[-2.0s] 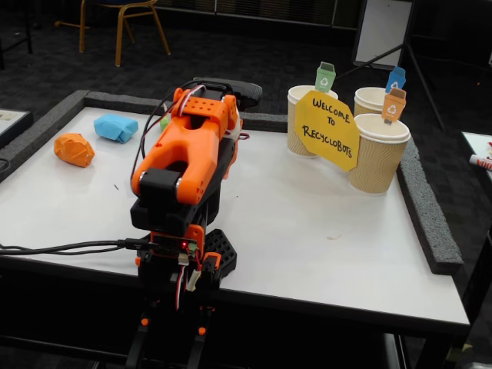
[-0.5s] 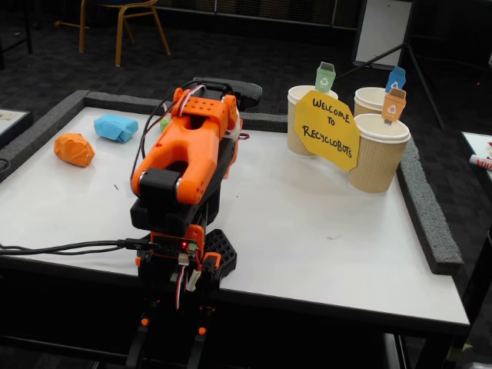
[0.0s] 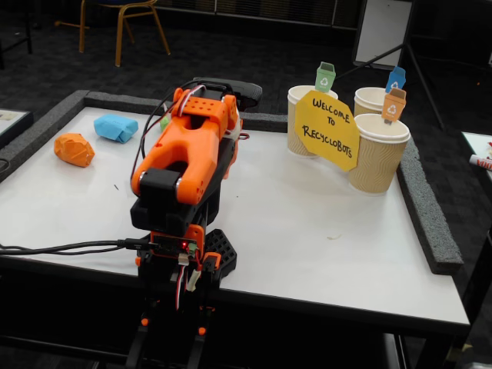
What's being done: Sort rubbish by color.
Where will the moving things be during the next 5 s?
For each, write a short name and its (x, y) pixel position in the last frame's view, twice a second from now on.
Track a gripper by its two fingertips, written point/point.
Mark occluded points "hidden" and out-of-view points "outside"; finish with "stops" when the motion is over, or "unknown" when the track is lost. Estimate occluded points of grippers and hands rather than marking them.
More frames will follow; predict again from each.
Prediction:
gripper: (285, 195)/(285, 194) (285, 195)/(285, 194) (285, 195)/(285, 194) (285, 195)/(285, 194) (285, 195)/(285, 194) (285, 196)/(286, 191) (295, 146)/(297, 141) (298, 114)/(300, 108) (244, 98)/(243, 90) (214, 96)/(212, 89) (214, 98)/(213, 91)

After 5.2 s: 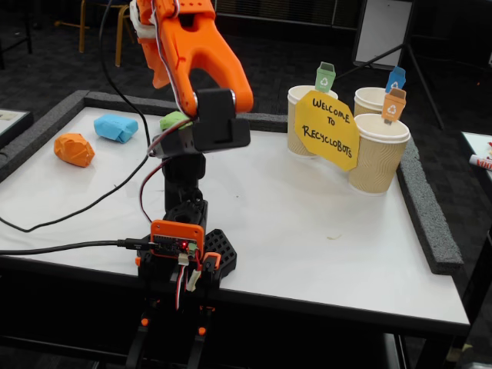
gripper: (219, 101)/(218, 94) (223, 89)/(222, 82) (226, 88)/(225, 80) (220, 84)/(219, 77) (218, 78)/(216, 69) (218, 76)/(216, 68) (216, 72)/(215, 63) (212, 91)/(211, 83) (211, 111)/(209, 104) (210, 115)/(209, 108) (218, 112)/(216, 103)

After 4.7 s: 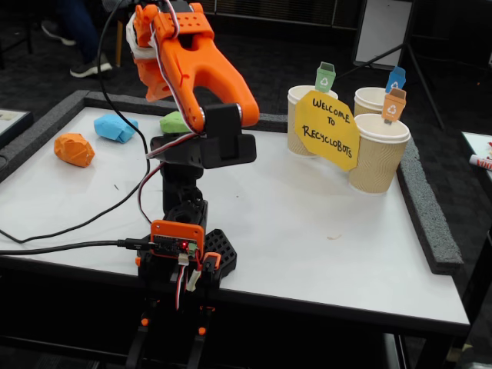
green paper ball: (177, 125) (177, 125) hidden (177, 125) (179, 125) (181, 125) (184, 125) (188, 125) (180, 87) hidden hidden
gripper: (210, 115)/(209, 108) (231, 118)/(230, 109) (257, 136)/(257, 129) (256, 144)/(257, 135) (247, 150)/(246, 135) (241, 154)/(241, 140) (244, 145)/(244, 140) (248, 153)/(248, 148) (250, 118)/(249, 111) (258, 74)/(259, 65) (267, 83)/(268, 74)

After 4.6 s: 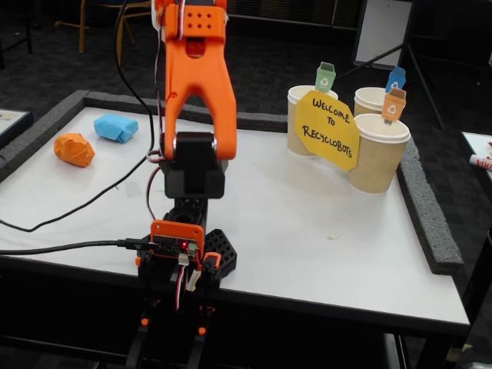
green paper ball: hidden hidden (257, 72) (274, 74) (275, 65) (274, 54) (274, 52) (276, 51) (296, 61) (312, 70) (321, 75)
gripper: (259, 73)/(259, 64) (275, 88)/(276, 79) (321, 101)/(324, 92) (341, 106)/(345, 97) (343, 96)/(347, 86) (344, 85)/(348, 75) (344, 84)/(348, 74) (345, 83)/(348, 74) (365, 95)/(369, 87) (377, 96)/(380, 90) (384, 103)/(388, 97)

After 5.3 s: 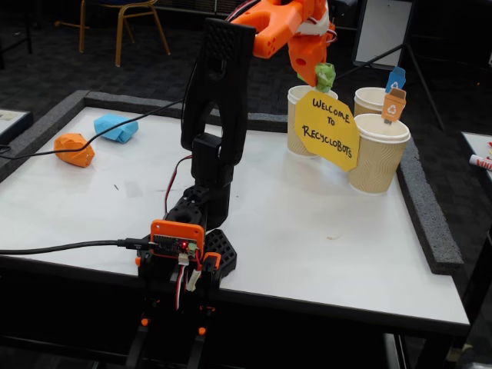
gripper: (388, 103)/(391, 97) (386, 107)/(394, 93) (384, 109)/(391, 98) (368, 96)/(368, 96) (339, 74)/(339, 74) (327, 82)/(327, 82) (296, 89)/(296, 89) (229, 100)/(229, 100) (207, 101)/(207, 101) (206, 103)/(206, 103) (201, 120)/(201, 120)

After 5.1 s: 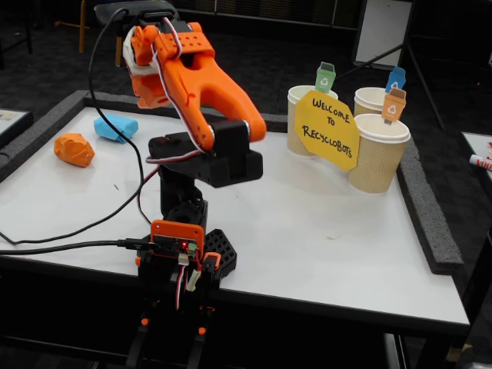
blue paper ball: (116, 128) (116, 128) (116, 128) (116, 128) (116, 127) (115, 126) (112, 124) (111, 117) (115, 95) (124, 70) (133, 57)
gripper: (200, 119)/(200, 119) (196, 122)/(196, 122) (189, 112)/(189, 112) (193, 123)/(192, 120) (187, 137)/(182, 122) (185, 151)/(179, 133) (182, 147)/(181, 144) (183, 146)/(183, 144) (192, 119)/(191, 116) (205, 100)/(204, 97) (214, 84)/(214, 81)

